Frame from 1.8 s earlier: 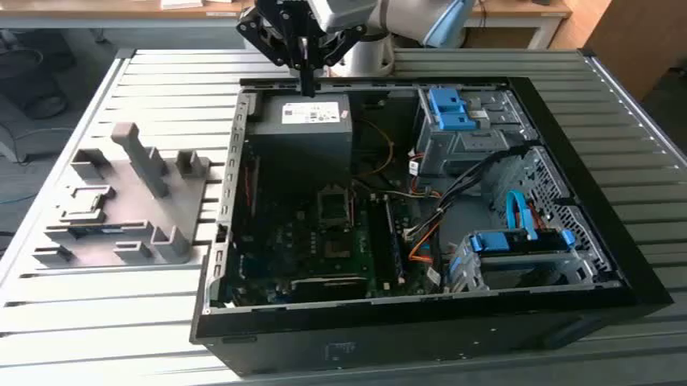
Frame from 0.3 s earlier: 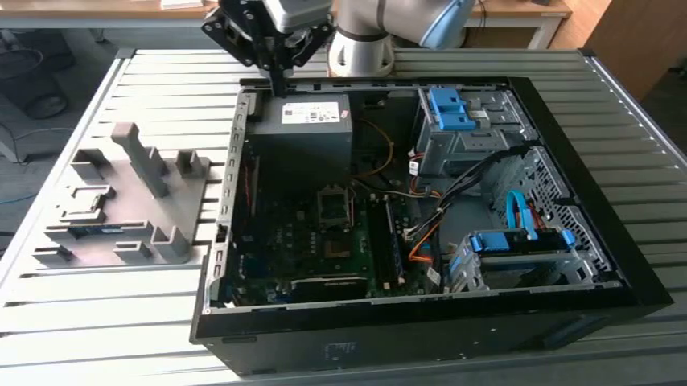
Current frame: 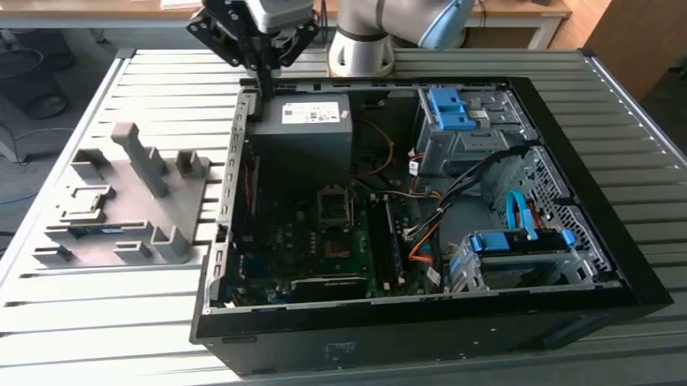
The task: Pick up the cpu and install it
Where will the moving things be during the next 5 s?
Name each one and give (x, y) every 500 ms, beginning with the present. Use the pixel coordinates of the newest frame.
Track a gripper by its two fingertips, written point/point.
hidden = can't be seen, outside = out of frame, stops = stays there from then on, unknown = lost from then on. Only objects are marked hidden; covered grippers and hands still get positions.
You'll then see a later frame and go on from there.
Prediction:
gripper: (271, 96)/(271, 96) (256, 97)/(256, 97) (243, 97)/(242, 97) (231, 98)/(231, 98) (218, 98)/(218, 98) (206, 99)/(205, 99) (195, 100)/(195, 100) (185, 100)/(184, 100) (175, 101)/(174, 101) (166, 101)/(166, 101) (156, 102)/(156, 102)

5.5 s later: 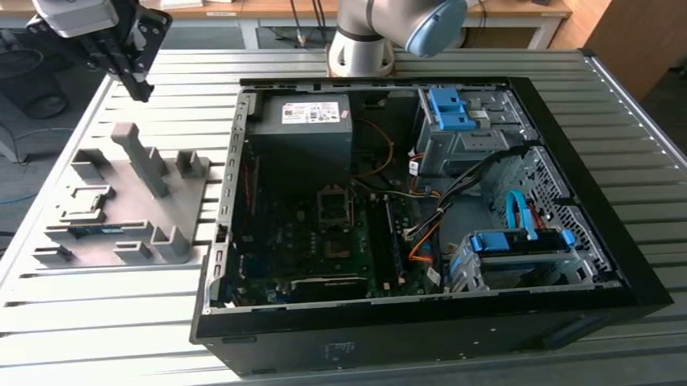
gripper: (146, 102)/(145, 102) (135, 103)/(135, 103) (124, 104)/(124, 104) (110, 105)/(110, 105) (96, 107)/(96, 107) (83, 109)/(83, 109) (69, 110)/(69, 110) (58, 111)/(58, 111) (48, 112)/(48, 112) (39, 114)/(39, 114) (30, 115)/(30, 115)

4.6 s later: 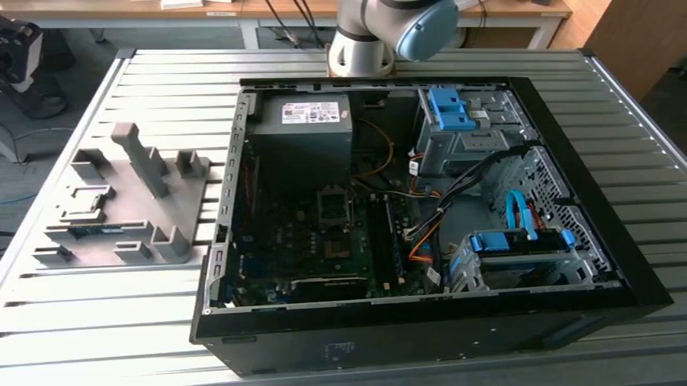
gripper: (37, 114)/(37, 114) (29, 115)/(28, 115) (20, 116)/(20, 116) (13, 117)/(12, 117) (9, 119)/(9, 119) (9, 119)/(8, 119) (9, 120)/(9, 120) (13, 123)/(12, 123) (16, 127)/(16, 127) (19, 130)/(19, 130) (20, 131)/(20, 131)

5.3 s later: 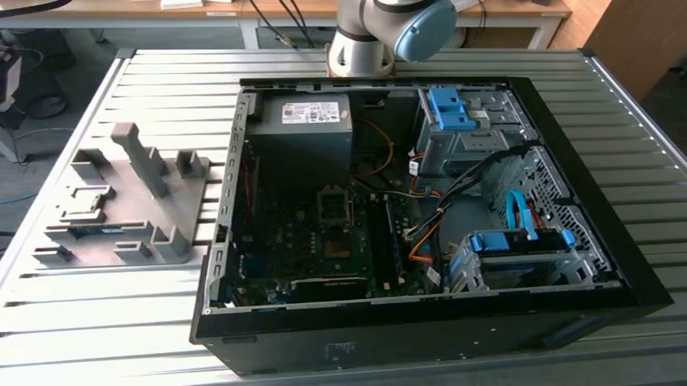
gripper: (21, 132)/(20, 132) (21, 133)/(21, 133) (23, 134)/(23, 134) (25, 137)/(25, 137) (28, 140)/(28, 140) (31, 142)/(31, 142) (33, 145)/(33, 145) (36, 147)/(36, 147) (38, 149)/(38, 149) (40, 152)/(40, 152) (43, 154)/(42, 154)

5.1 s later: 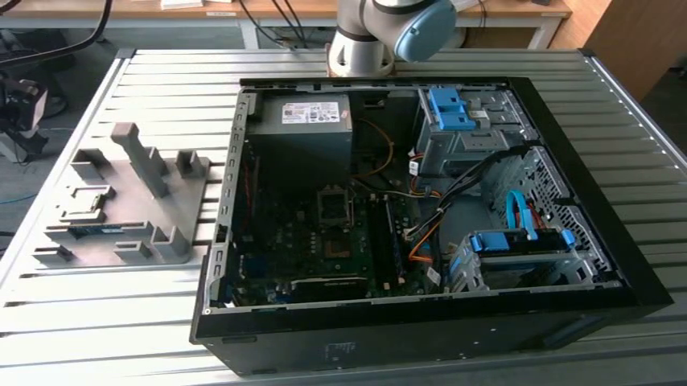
gripper: (43, 155)/(43, 155) (45, 157)/(45, 157) (47, 159)/(47, 159) (49, 161)/(49, 161) (52, 164)/(52, 164) (54, 166)/(54, 166) (57, 169)/(57, 169) (60, 171)/(59, 171) (63, 175)/(63, 175) (66, 179)/(66, 179) (69, 179)/(69, 179)

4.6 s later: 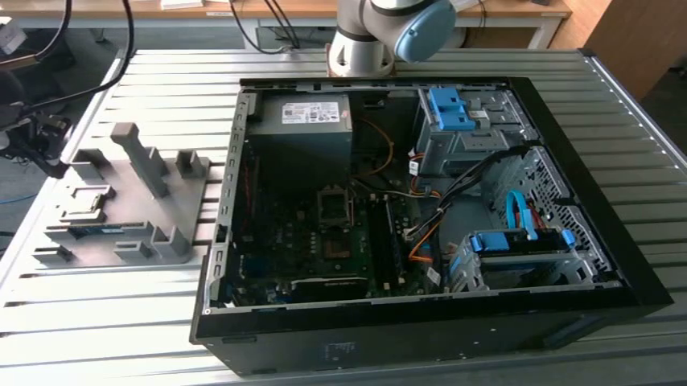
gripper: (66, 180)/(66, 180) (70, 179)/(70, 179) (75, 179)/(75, 179) (76, 182)/(76, 182) (79, 185)/(79, 185) (80, 189)/(80, 189) (80, 193)/(80, 193) stops

